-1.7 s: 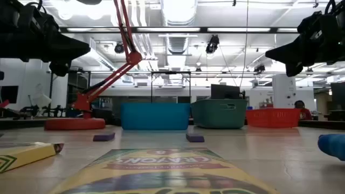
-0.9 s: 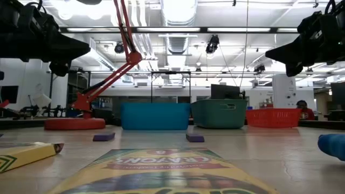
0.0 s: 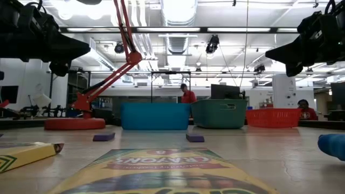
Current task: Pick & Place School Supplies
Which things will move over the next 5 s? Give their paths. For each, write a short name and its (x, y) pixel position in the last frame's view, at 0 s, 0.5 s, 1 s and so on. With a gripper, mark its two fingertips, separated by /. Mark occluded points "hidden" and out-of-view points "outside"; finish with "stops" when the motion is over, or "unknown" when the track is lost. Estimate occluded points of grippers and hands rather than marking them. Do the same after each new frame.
robot's left gripper: (91, 59)/(89, 56) (91, 59)/(89, 56) (91, 59)/(89, 56) (90, 56)/(89, 52) (88, 40)/(86, 35) (78, 33)/(77, 29) (76, 19)/(71, 11) (71, 14)/(63, 5) outside outside outside

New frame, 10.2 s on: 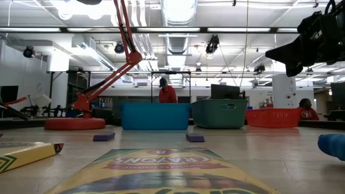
robot's right gripper: (266, 55)/(266, 55) (266, 55)/(266, 55) (266, 55)/(266, 55) (266, 55)/(266, 55) (266, 55)/(266, 55) (266, 55)/(266, 55) (266, 36)/(266, 36) (276, 16)/(276, 16) outside outside outside

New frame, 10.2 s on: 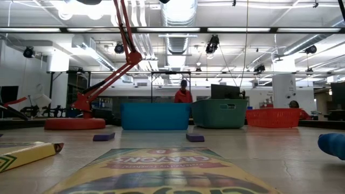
yellow crayon box with open flap: (22, 155) (22, 155) (22, 155) (23, 155) (29, 156) stops
yellow and green flat box: hidden hidden hidden hidden (23, 137) (38, 138) (58, 138) stops
purple eraser: (1, 135) (1, 135) (1, 135) (1, 135) hidden hidden (10, 135) stops
robot's left gripper: outside outside outside outside (28, 148)/(13, 160) (66, 146)/(54, 157) (87, 84)/(81, 85) (65, 14)/(65, 3) (78, 19)/(81, 6) (76, 37)/(84, 11) (56, 34)/(61, 7)
robot's right gripper: outside outside outside outside outside outside outside outside (101, 20)/(101, 20) outside (79, 2)/(79, 2)

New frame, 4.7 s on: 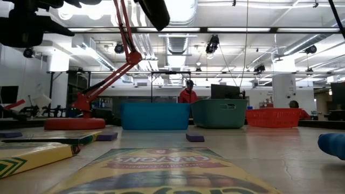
robot's left gripper: (73, 33)/(81, 7) (42, 53)/(47, 28) (61, 65)/(68, 37) (66, 68)/(73, 41) (53, 97)/(66, 72) (39, 115)/(57, 89) (25, 126)/(47, 99) (17, 135)/(43, 111) (23, 142)/(48, 117) (33, 145)/(58, 119) (34, 142)/(58, 117)
robot's right gripper: outside (81, 5)/(81, 5) (72, 14)/(72, 14) (99, 23)/(99, 23) (98, 67)/(98, 67) (91, 94)/(91, 94) (74, 118)/(74, 118) (81, 133)/(81, 133) (89, 140)/(89, 140) (97, 145)/(97, 145) (86, 127)/(86, 127)

